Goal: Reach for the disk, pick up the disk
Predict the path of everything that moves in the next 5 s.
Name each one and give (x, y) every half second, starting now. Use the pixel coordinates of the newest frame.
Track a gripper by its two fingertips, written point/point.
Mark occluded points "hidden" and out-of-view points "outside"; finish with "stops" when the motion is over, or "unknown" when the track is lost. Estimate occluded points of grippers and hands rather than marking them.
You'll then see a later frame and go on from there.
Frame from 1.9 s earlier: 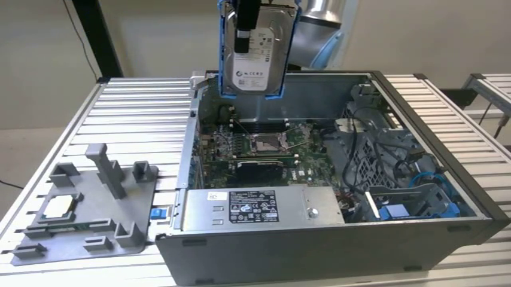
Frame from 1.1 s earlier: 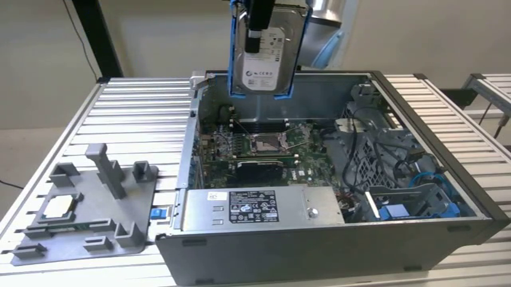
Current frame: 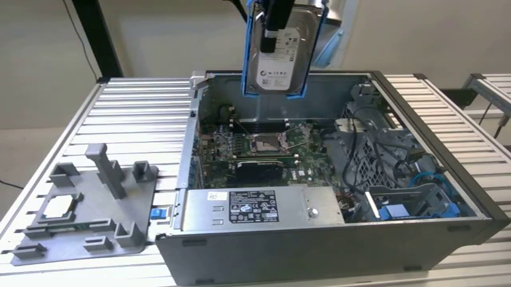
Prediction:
hard disk in blue caddy: (282, 49) (288, 49) (294, 49) (299, 49) (304, 49) (307, 49) (307, 49) (308, 49) (308, 50) (310, 53) (311, 55)
black two-finger gripper: (267, 52)/(267, 44) (273, 52)/(273, 44) (279, 52)/(279, 44) (285, 52)/(284, 44) (290, 52)/(289, 44) (293, 52)/(292, 44) (293, 52)/(292, 44) (293, 52)/(293, 44) (294, 53)/(293, 45) (295, 56)/(294, 47) (296, 58)/(296, 49)

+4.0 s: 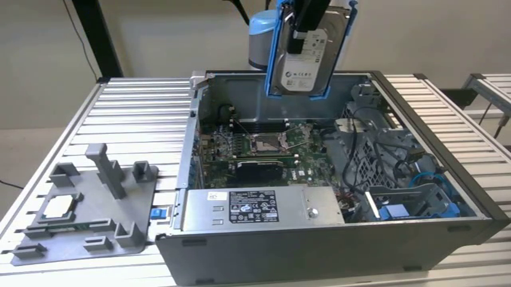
hard disk in blue caddy: (308, 50) (310, 53) (311, 55) (313, 57) (314, 60) (316, 63) (319, 67) (322, 72) (324, 76) stops
black two-finger gripper: (294, 53)/(293, 45) (295, 56)/(294, 47) (296, 58)/(296, 49) (298, 60)/(297, 51) (299, 62)/(298, 53) (301, 65)/(300, 57) (303, 70)/(302, 61) (305, 74)/(304, 65) (308, 78)/(306, 69) stops

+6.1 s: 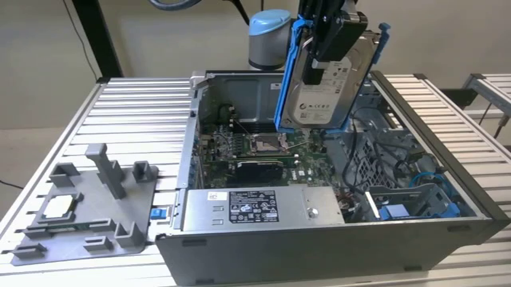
hard disk in blue caddy: (328, 80) (330, 82) (333, 86) (337, 90) (340, 94) (345, 99) (351, 103) (355, 108) (356, 110) stops
black two-finger gripper: (311, 84)/(310, 73) (313, 86)/(312, 76) (316, 90)/(314, 80) (319, 94)/(317, 84) (323, 98)/(320, 87) (327, 102)/(325, 91) (332, 107)/(330, 96) (337, 112)/(334, 100) (338, 115)/(335, 103) stops

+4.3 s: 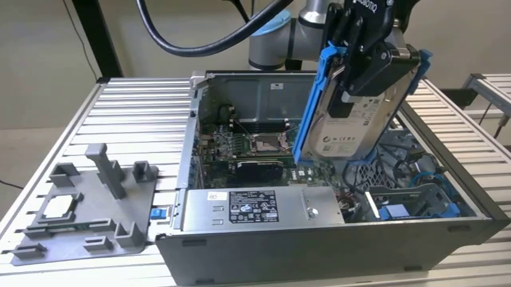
hard disk in blue caddy: (357, 112) (357, 113) (358, 114) (358, 115) (359, 116) (365, 120) (375, 124) (386, 127) (400, 130) (414, 134) (428, 138)
black two-finger gripper: (339, 116)/(335, 104) (339, 118)/(336, 106) (339, 119)/(336, 107) (339, 121)/(336, 109) (339, 122)/(336, 110) (346, 125)/(342, 113) (356, 129)/(351, 116) (368, 133)/(363, 120) (382, 135)/(376, 123) (396, 139)/(390, 125) (409, 143)/(403, 129)

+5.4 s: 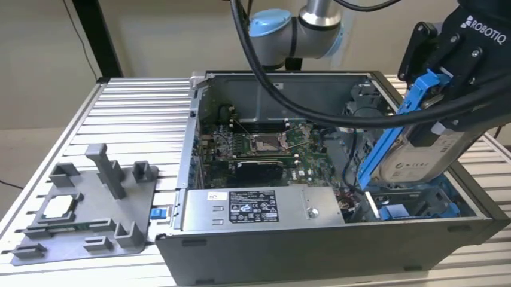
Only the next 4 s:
hard disk in blue caddy: (438, 141) (450, 145) (461, 148) (468, 151) (472, 152) (471, 151) (469, 150) stops
black two-finger gripper: (420, 146)/(413, 132) (433, 150)/(425, 136) (445, 153)/(436, 139) (453, 156)/(444, 142) (458, 157)/(448, 143) (456, 156)/(447, 142) (455, 155)/(446, 141) stops

